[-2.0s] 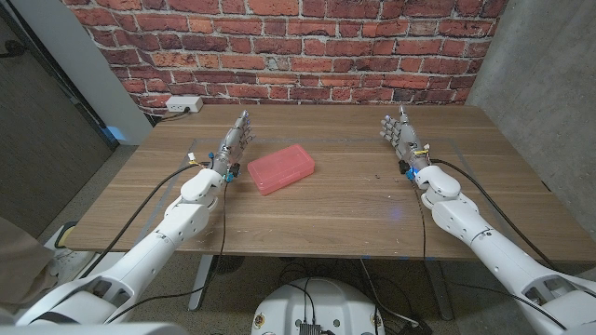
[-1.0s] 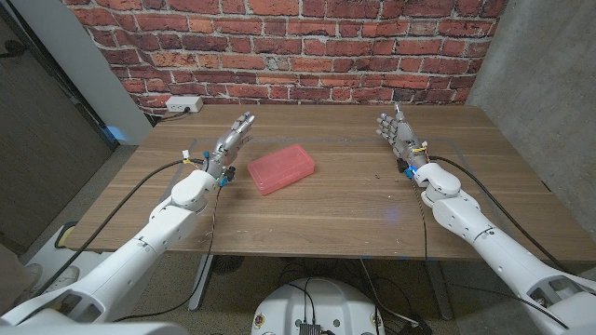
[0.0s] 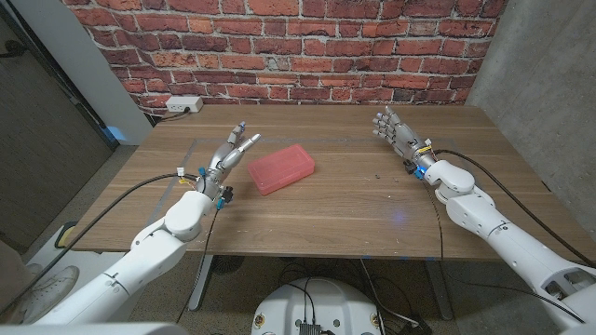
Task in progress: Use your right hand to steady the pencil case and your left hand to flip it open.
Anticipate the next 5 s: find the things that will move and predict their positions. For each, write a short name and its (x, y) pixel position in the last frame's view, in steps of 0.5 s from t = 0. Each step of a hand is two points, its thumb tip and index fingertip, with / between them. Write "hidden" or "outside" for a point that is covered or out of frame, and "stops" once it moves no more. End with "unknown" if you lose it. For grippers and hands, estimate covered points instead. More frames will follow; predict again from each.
translucent pink pencil case: (281, 168) (281, 168) (281, 168) (281, 168) (282, 169) (283, 169) (284, 170) (286, 171) (290, 172) (291, 167) (290, 155)
left robot hand: (260, 135)/(243, 123) (268, 146)/(247, 128) (274, 153)/(254, 131) (280, 160)/(261, 133) (284, 167)/(268, 136) (287, 172)/(273, 140) (290, 177)/(279, 144) (293, 180)/(286, 144) (295, 184)/(292, 144) (294, 179)/(291, 137) (292, 167)/(284, 124)
right robot hand: (386, 107)/(378, 114) (383, 109)/(374, 115) (384, 108)/(375, 115) (385, 107)/(376, 115) (386, 107)/(376, 114) (386, 107)/(377, 114) (387, 107)/(378, 114) (390, 106)/(380, 114) (396, 105)/(385, 114) (399, 104)/(389, 114) (403, 105)/(393, 114)

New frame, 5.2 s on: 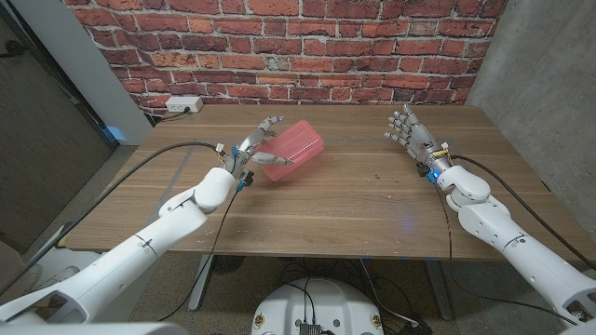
translucent pink pencil case: (290, 150) (300, 136) (313, 125) (327, 116) (341, 115) (353, 115) (356, 115) (359, 116) (359, 117) (358, 120) (360, 123)
left robot hand: (292, 162)/(281, 118) (300, 147)/(291, 108) (310, 134)/(304, 99) (323, 123)/(318, 91) (333, 121)/(332, 92) (343, 120)/(346, 94) (346, 119)/(350, 95) (347, 120)/(354, 96) (347, 122)/(355, 99) (347, 126)/(355, 101) (349, 128)/(356, 103)
right robot hand: (405, 105)/(395, 114) (403, 108)/(391, 115) (403, 108)/(389, 114) (404, 104)/(389, 108) (398, 99)/(387, 104) (392, 93)/(385, 100) (390, 94)/(382, 99) (388, 94)/(380, 98) (385, 93)/(378, 96) (381, 98)/(377, 95) (377, 106)/(378, 96)

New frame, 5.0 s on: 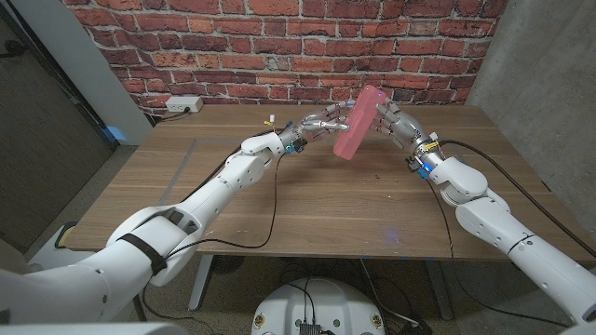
translucent pink pencil case: (359, 123) (364, 126) (364, 127) (363, 128) (362, 130) (363, 130) (364, 131) (365, 133) (369, 134) (374, 133) (377, 132)
left robot hand: (348, 128)/(356, 103) (353, 131)/(360, 106) (352, 132)/(360, 107) (351, 132)/(360, 108) (350, 133)/(361, 109) (351, 134)/(361, 110) (352, 134)/(361, 111) (353, 135)/(362, 112) (352, 129)/(359, 111) (350, 117)/(354, 106) (343, 116)/(346, 106)
right robot hand: (377, 106)/(378, 96) (376, 111)/(377, 101) (378, 112)/(377, 102) (377, 113)/(377, 103) (376, 113)/(376, 105) (375, 116)/(376, 107) (375, 118)/(376, 108) (375, 121)/(378, 111) (379, 122)/(383, 113) (385, 121)/(388, 116) (388, 121)/(392, 116)

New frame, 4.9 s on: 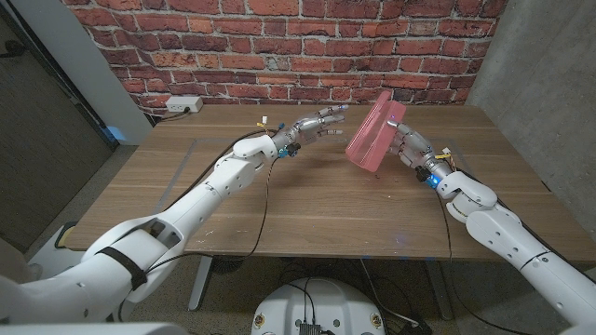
translucent pink pencil case: (376, 132) (379, 129) (385, 121) (386, 116) (385, 115) (384, 114) stops
left robot hand: (344, 117)/(347, 106) (338, 110)/(341, 102) (343, 111)/(343, 100) (351, 121)/(350, 101) (353, 129)/(352, 104) (356, 137)/(354, 106) (355, 138)/(353, 108) stops
right robot hand: (387, 121)/(391, 116) (390, 119)/(396, 115) (396, 113)/(401, 110) (397, 108)/(401, 106) (395, 107)/(400, 105) stops

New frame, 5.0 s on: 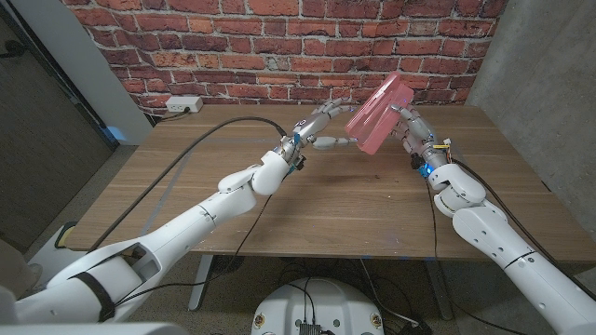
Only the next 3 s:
translucent pink pencil case: (380, 114) (379, 114) (376, 113) (370, 112) (362, 112) (352, 112) (339, 115)
left robot hand: (358, 141)/(354, 109) (359, 140)/(356, 109) (353, 132)/(352, 111) (342, 122)/(338, 114) (329, 118)/(319, 114) (315, 121)/(304, 115) (303, 126)/(288, 123)
right robot hand: (391, 106)/(397, 105) (391, 106)/(396, 105) (391, 107)/(396, 106) (392, 106)/(394, 107) (390, 105)/(391, 108) (386, 104)/(382, 112) (377, 105)/(371, 115)

